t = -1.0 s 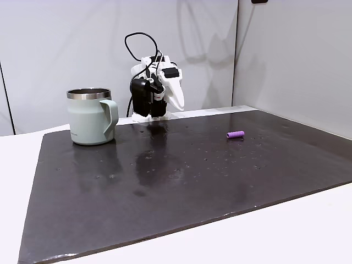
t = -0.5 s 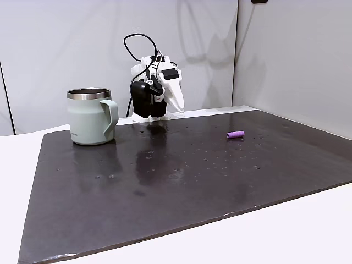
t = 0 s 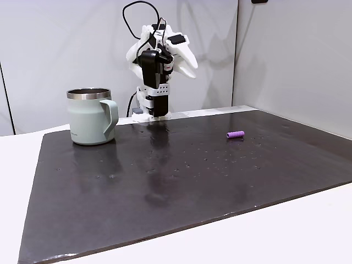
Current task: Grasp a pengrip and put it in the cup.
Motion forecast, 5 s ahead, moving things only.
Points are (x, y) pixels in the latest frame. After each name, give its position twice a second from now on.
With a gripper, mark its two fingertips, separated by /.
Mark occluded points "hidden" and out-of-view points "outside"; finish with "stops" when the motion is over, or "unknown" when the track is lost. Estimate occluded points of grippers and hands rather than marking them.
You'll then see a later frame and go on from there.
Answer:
purple pen grip: (235, 134) (235, 134) (235, 134) (235, 134) (235, 134) (235, 134) (235, 128) (235, 117) (235, 107) (199, 92) (154, 77)
white robot gripper: (196, 68)/(195, 78) (217, 60)/(212, 70) (228, 76)/(220, 82) (237, 98)/(227, 99) (245, 120)/(234, 117) (243, 133)/(231, 127) (241, 131)/(232, 126) (240, 120)/(233, 116) (238, 109)/(235, 106) (201, 94)/(200, 92) (156, 79)/(156, 77)

